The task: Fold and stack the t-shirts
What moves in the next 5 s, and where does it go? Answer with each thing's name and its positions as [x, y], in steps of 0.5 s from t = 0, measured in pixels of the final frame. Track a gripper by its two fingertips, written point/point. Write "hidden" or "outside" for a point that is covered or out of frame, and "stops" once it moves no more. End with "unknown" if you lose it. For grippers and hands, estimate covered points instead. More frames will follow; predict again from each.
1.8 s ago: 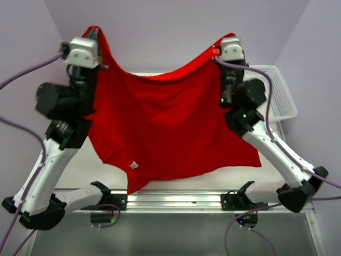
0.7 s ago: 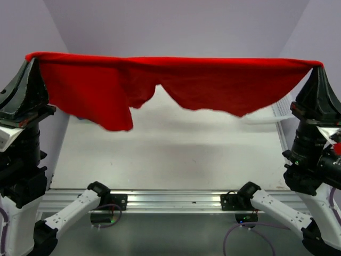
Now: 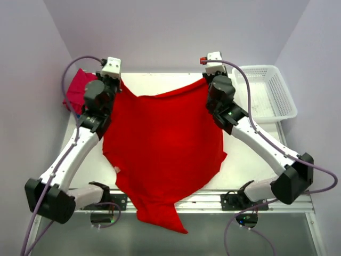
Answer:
red t-shirt: [163, 148] [169, 134] [173, 123] stops
robot's left gripper: [114, 70]/[114, 70] [121, 82]/[121, 82] [127, 76]/[127, 76] [118, 69]/[131, 69] [122, 63]/[135, 63] [167, 121]/[167, 121] [175, 136]/[175, 136] [170, 136]/[170, 136] [168, 138]/[168, 138] stops
robot's right gripper: [223, 69]/[223, 69] [228, 84]/[228, 84] [226, 75]/[226, 75] [212, 69]/[227, 69] [214, 71]/[230, 72] [227, 106]/[227, 106] [239, 130]/[239, 130] [239, 133]/[239, 133] [235, 128]/[235, 128] [234, 123]/[234, 123] [236, 124]/[236, 124]

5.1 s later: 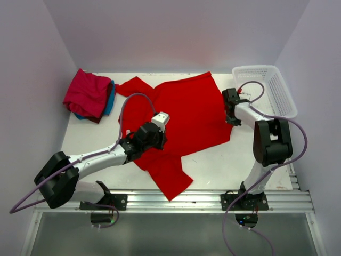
red t-shirt: [173, 123] [173, 123] [173, 123] [172, 123] [172, 123] [173, 123] [175, 124] [177, 125] [177, 125] [177, 132] [175, 144]
robot's left gripper: [167, 140]/[167, 140] [167, 140]/[167, 140] [167, 140]/[167, 140] [167, 140]/[167, 140] [166, 141]/[166, 141] [166, 142]/[166, 142] [166, 142]/[166, 142] [167, 144]/[167, 144] [168, 158]/[168, 158] [169, 174]/[169, 174] [158, 198]/[158, 198]
robot's right gripper: [236, 124]/[236, 124] [234, 126]/[234, 126] [228, 123]/[228, 123] [226, 122]/[230, 124] [226, 118]/[227, 118] [231, 123]/[231, 123] [243, 131]/[243, 131] [240, 128]/[247, 129] [233, 125]/[233, 125] [232, 124]/[232, 124] [230, 123]/[230, 123]

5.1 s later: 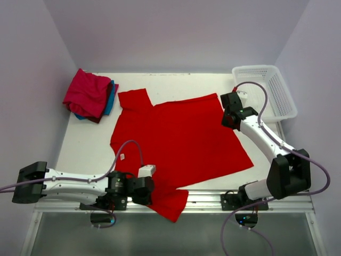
robot's left gripper: [151, 204]/[151, 204] [149, 206]/[149, 206] [154, 179]/[154, 179] [159, 154]/[159, 154] [162, 143]/[162, 143] [162, 142]/[162, 142] [162, 142]/[162, 142] [162, 141]/[162, 141] [160, 141]/[160, 141] [148, 101]/[158, 101] [127, 91]/[138, 88]
robot's right gripper: [229, 123]/[229, 123] [223, 132]/[223, 132] [225, 140]/[225, 140] [228, 149]/[228, 149] [226, 144]/[226, 144] [213, 135]/[213, 135] [213, 136]/[213, 136] [216, 144]/[216, 144] [218, 152]/[218, 152] [205, 104]/[221, 107] [209, 109]/[226, 111]

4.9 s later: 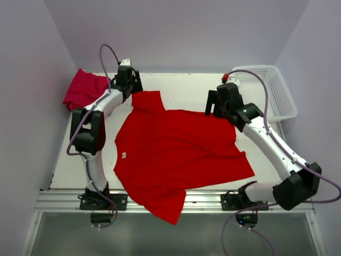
robot's left gripper: [128, 89]/[140, 86] [128, 93]/[136, 90] [131, 94]/[138, 91] [135, 92]/[135, 92] [135, 92]/[135, 92] [131, 78]/[131, 78] stops
robot's right gripper: [208, 109]/[225, 111] [208, 113]/[225, 115] [208, 114]/[225, 116] [209, 115]/[225, 117] [209, 117]/[225, 119] [215, 116]/[230, 119] [223, 114]/[234, 119] [221, 106]/[226, 110] [220, 103]/[225, 108] [223, 99]/[228, 104] [224, 101]/[228, 104]

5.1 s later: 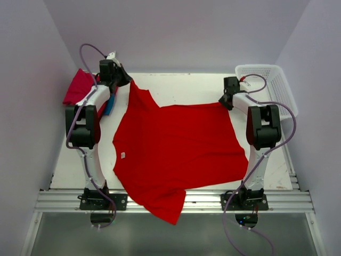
red t-shirt: [175, 149] [175, 149] [175, 149] [175, 149] [175, 149] [175, 149] [176, 147] [177, 147] [177, 151] [177, 155] [178, 157]
robot's left gripper: [132, 78]/[132, 78] [132, 80]/[132, 80] [132, 80]/[132, 80] [132, 81]/[132, 81] [132, 81]/[132, 81] [132, 81]/[132, 81] [132, 81]/[132, 81] [125, 78]/[125, 78] [126, 97]/[126, 97] [123, 106]/[123, 106] [118, 116]/[118, 116]
robot's right gripper: [224, 103]/[228, 106] [224, 102]/[228, 106] [224, 102]/[228, 105] [225, 103]/[225, 104] [225, 103]/[226, 104] [226, 103]/[226, 103] [227, 100]/[227, 100] [230, 92]/[230, 92] [231, 105]/[231, 105] [233, 111]/[233, 111] [234, 116]/[234, 116]

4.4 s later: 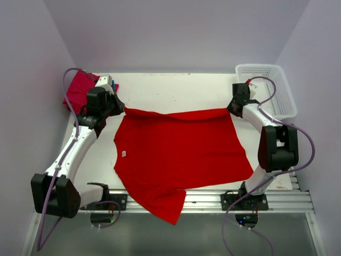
red t-shirt: [177, 155] [178, 156] [178, 158] [178, 159] [178, 159] [178, 159] [178, 159] [178, 159] [178, 156] [173, 148] [170, 138]
robot's left gripper: [124, 105]/[124, 105] [118, 116]/[118, 116] [117, 119]/[117, 119] [117, 128]/[117, 128] [118, 128]/[118, 128] [110, 128]/[126, 124] [134, 130]/[134, 130] [136, 131]/[136, 131] [138, 125]/[138, 125] [139, 113]/[139, 113] [138, 103]/[138, 103]
robot's right gripper: [233, 110]/[233, 110] [234, 115]/[234, 115] [236, 121]/[236, 121] [236, 123]/[236, 123] [235, 127]/[235, 128] [231, 123]/[238, 127] [223, 116]/[223, 116] [222, 117]/[222, 117] [222, 118]/[222, 118] [221, 117]/[221, 117] [218, 106]/[218, 106]

